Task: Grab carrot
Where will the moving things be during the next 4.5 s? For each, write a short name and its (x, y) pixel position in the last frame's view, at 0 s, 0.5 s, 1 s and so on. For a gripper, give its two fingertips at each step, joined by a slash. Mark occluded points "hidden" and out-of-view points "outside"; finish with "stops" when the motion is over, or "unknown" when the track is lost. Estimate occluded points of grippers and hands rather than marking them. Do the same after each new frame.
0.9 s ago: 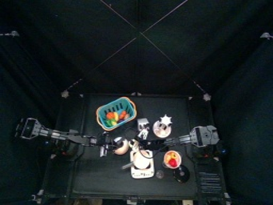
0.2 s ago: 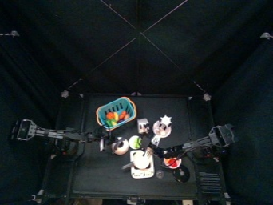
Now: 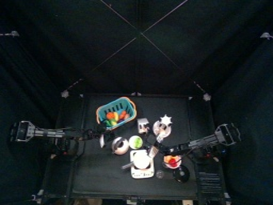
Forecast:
robot's left gripper: (117, 133)/(118, 139) (118, 120)/(120, 125) (122, 110)/(127, 116) (125, 109)/(129, 115) (125, 112)/(129, 118) (125, 114)/(129, 120) (124, 115)/(128, 121) (124, 113)/(128, 120) (125, 111)/(130, 117) (125, 111)/(129, 117)
robot's right gripper: (142, 146)/(146, 137) (145, 140)/(149, 131) (148, 137)/(152, 129) stops

